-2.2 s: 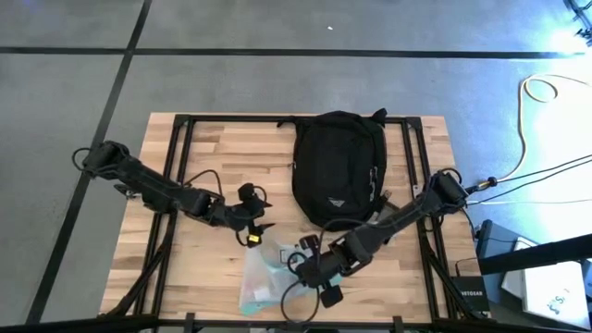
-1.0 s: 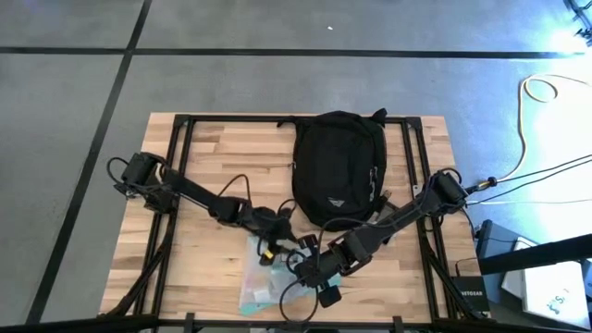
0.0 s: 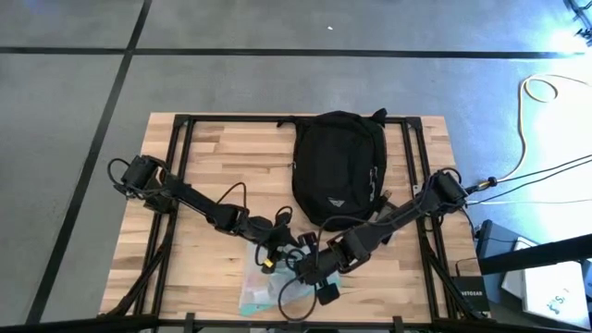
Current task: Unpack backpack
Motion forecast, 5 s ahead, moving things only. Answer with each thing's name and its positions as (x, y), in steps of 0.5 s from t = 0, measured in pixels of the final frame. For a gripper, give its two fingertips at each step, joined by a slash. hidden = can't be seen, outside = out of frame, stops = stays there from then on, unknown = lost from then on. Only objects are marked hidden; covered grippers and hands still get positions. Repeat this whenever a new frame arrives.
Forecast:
translucent mesh pouch with teal trim: (285, 273) (285, 273) (285, 273) (287, 272) (287, 272) (287, 272) (289, 266) (291, 261) stops
robot's left gripper: (300, 249)/(298, 258) (300, 248)/(300, 250) (299, 253)/(299, 253) (298, 257)/(297, 258) (298, 257)/(298, 258) (298, 257)/(298, 258) (297, 257)/(297, 258) (284, 256)/(284, 257) (282, 235)/(282, 236) (291, 217)/(292, 222) (290, 223)/(291, 233)
robot's right gripper: (302, 273)/(302, 273) (304, 269)/(303, 265) (313, 232)/(310, 218) (314, 245)/(311, 235) (308, 239)/(308, 230) (303, 245)/(302, 234) (302, 255)/(300, 247) (303, 251)/(303, 251) (307, 222)/(307, 222) (307, 226)/(307, 226) (307, 228)/(307, 228)

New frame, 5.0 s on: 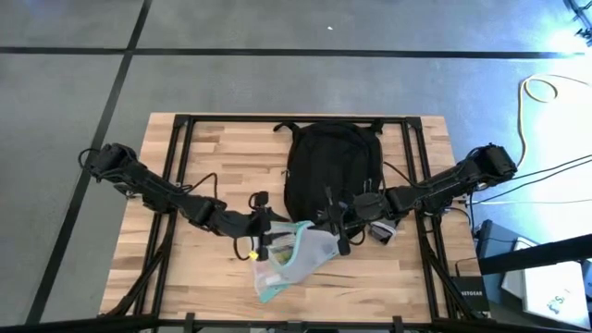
robot's left gripper: (290, 223)/(291, 233) (296, 228)/(297, 237) (301, 228)/(303, 237) (303, 223)/(304, 233) (302, 231)/(302, 234) (299, 231)/(299, 231) (295, 233)/(295, 233) (293, 236)/(293, 236) (289, 228)/(290, 238) (276, 215)/(280, 227) (288, 229)/(290, 237)

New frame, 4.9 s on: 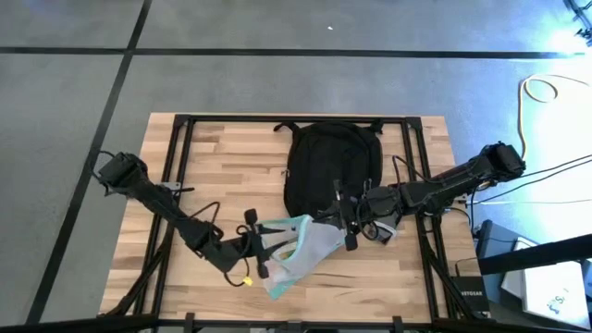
translucent mesh pouch with teal trim: (297, 252) (299, 252) (298, 252) (298, 252) (298, 252) (296, 251) (290, 257) (288, 259) stops
robot's left gripper: (285, 230)/(288, 239) (297, 225)/(299, 235) (301, 218)/(303, 227) (302, 226)/(303, 228) (296, 223)/(296, 223) (284, 212)/(284, 212) (275, 207)/(275, 207) stops
robot's right gripper: (312, 220)/(312, 220) (312, 220)/(312, 220) (310, 222)/(310, 222) (310, 222)/(310, 222) (310, 222)/(310, 222) (310, 221)/(310, 221) (310, 221)/(310, 221) (304, 220)/(304, 206) (284, 221)/(285, 206) (287, 227)/(287, 214) (288, 233)/(286, 224)

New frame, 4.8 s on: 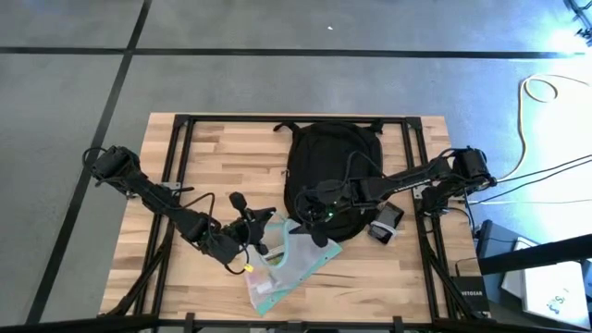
translucent mesh pouch with teal trim: (286, 261) (285, 262) (285, 262) (285, 261) (287, 254) (289, 247) (291, 240) (298, 241) (306, 242) (312, 240) (313, 234)
robot's left gripper: (275, 208)/(275, 208) (275, 208)/(275, 208) (275, 209)/(275, 209) (274, 210)/(274, 210) (270, 213)/(270, 213) (270, 212)/(270, 212) (270, 212)/(270, 212) (270, 212)/(270, 212) (269, 210)/(269, 210) (268, 208)/(268, 208) (256, 195)/(256, 195)
robot's right gripper: (289, 232)/(287, 222) (285, 235)/(283, 226) (285, 237)/(285, 236) (290, 232)/(290, 232) (298, 220)/(298, 220) (305, 217)/(305, 217) (321, 227)/(321, 227) (340, 238)/(340, 238) (357, 236)/(357, 235) (369, 224)/(369, 224) (370, 222)/(370, 222)

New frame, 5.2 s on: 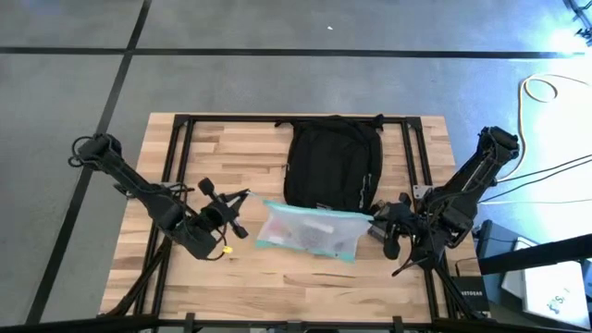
translucent mesh pouch with teal trim: (312, 230) (310, 231) (292, 236) (276, 240) (267, 240) (260, 239) (262, 238) (264, 238) (265, 236) (265, 229) (266, 227)
robot's left gripper: (249, 189)/(249, 189) (249, 192)/(249, 192) (247, 203)/(247, 203) (224, 217)/(224, 217) (228, 215)/(228, 215) (227, 196)/(227, 196) (234, 209)/(238, 218) (237, 242)/(238, 249) (252, 236)/(252, 239) stops
robot's right gripper: (370, 221)/(370, 221) (364, 226)/(364, 226) (349, 215)/(349, 215) (329, 265)/(329, 265) (309, 261)/(309, 261) (310, 225)/(311, 223) (291, 233)/(293, 217) (269, 265)/(267, 254) (255, 254)/(254, 251) (261, 230)/(262, 228) (275, 205)/(275, 205)

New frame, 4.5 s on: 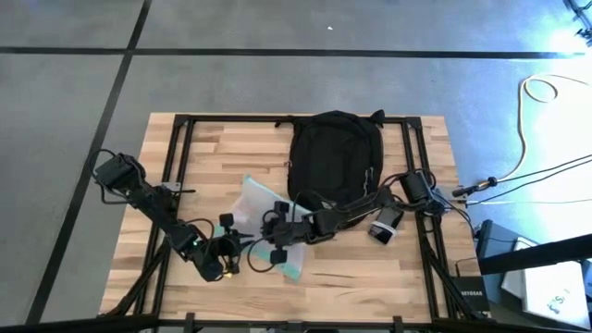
black backpack: (336, 170) (336, 170) (337, 169) (337, 169) (337, 169) (338, 169) (340, 169) (340, 169) (342, 166) (346, 166) (350, 166)
robot's left gripper: (253, 237)/(254, 240) (254, 239)/(254, 242) (254, 239)/(254, 242) (254, 239)/(254, 242) (257, 237)/(258, 245) (255, 238)/(256, 253) stops
robot's right gripper: (261, 230)/(262, 228) (275, 205)/(275, 205) (272, 210)/(272, 209) (276, 219)/(276, 219) (328, 217)/(330, 215) (328, 231)/(336, 215) (329, 227)/(335, 215) (323, 225)/(328, 213) (329, 215)/(333, 203) (340, 211)/(345, 199) (347, 206)/(352, 194)

